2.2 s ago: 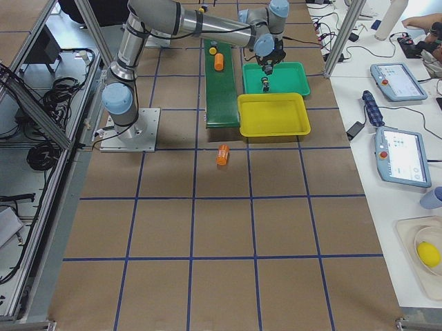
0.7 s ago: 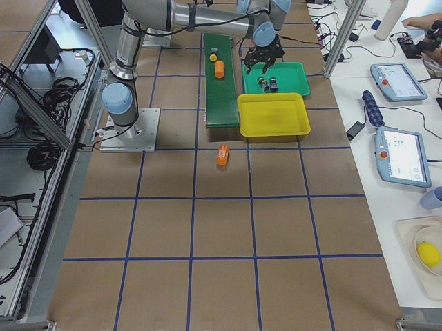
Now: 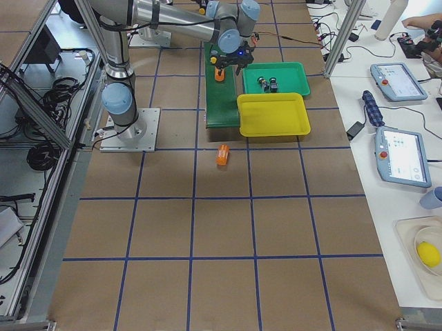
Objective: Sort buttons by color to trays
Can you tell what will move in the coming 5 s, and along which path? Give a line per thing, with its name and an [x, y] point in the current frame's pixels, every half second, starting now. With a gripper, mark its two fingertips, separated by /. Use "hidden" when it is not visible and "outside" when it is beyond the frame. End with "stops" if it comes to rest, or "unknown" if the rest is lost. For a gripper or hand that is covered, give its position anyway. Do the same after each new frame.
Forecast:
yellow push button: [202, 10] [208, 5] [213, 2] [216, 15] hidden hidden hidden hidden hidden hidden hidden
orange cylinder: [220, 73] [220, 76] [220, 79] [220, 81] [220, 83] [220, 85] [220, 87] [220, 89] [221, 91] [221, 93] [220, 96]
right gripper: [220, 73]/[238, 74] [216, 79]/[234, 79] [211, 84]/[230, 84] [208, 85]/[227, 85] [209, 87]/[228, 86] stops
left gripper: [200, 9]/[206, 9] outside outside [213, 14]/[220, 14] [213, 22]/[220, 22] [213, 28]/[220, 28] outside outside outside outside outside

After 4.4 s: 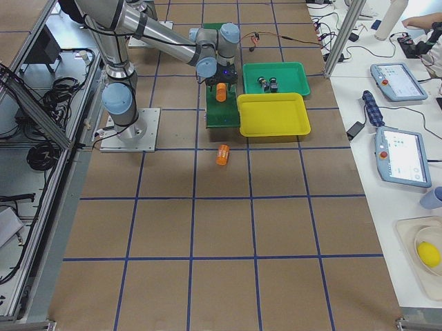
yellow push button: hidden hidden [215, 84] [216, 86] [216, 89] [216, 92] [222, 90] [250, 93] [259, 101] [265, 111] [265, 112]
orange cylinder: [221, 92] [220, 96] [219, 99] [219, 101] [219, 104] [220, 108] [220, 110] [220, 113] [221, 116] [221, 118] [217, 126]
right gripper: [211, 90]/[229, 89] [209, 90]/[227, 89] [207, 90]/[225, 89] [208, 90]/[224, 89] [210, 90]/[223, 90] [212, 91]/[222, 90] [218, 88]/[226, 88] [246, 91]/[254, 90] [247, 92]/[259, 91] [242, 92]/[260, 90] [232, 90]/[250, 89]

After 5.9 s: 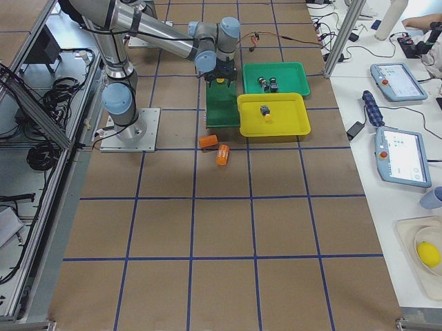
yellow push button: [220, 78] [220, 80] [220, 82] [220, 83] [221, 86] [224, 87] [229, 86] [233, 84] [238, 93] [242, 104] [246, 115]
right gripper: [210, 85]/[229, 85] [210, 87]/[228, 87] [209, 88]/[228, 88] [209, 89]/[228, 89] [214, 89]/[227, 89] [219, 87]/[229, 87] [224, 85]/[233, 85] [230, 83]/[238, 82] [235, 82]/[245, 80] [240, 82]/[253, 78] [245, 82]/[261, 76]

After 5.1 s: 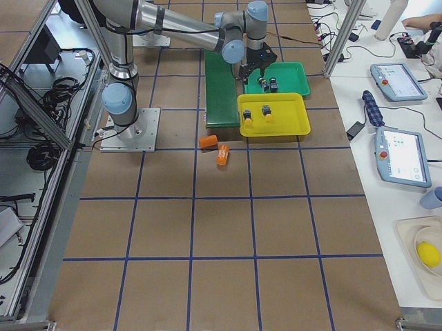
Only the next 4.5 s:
right gripper: [246, 82]/[262, 76] [243, 70]/[257, 62] [240, 58]/[251, 48] [240, 57]/[247, 48] [239, 56]/[243, 47] stops

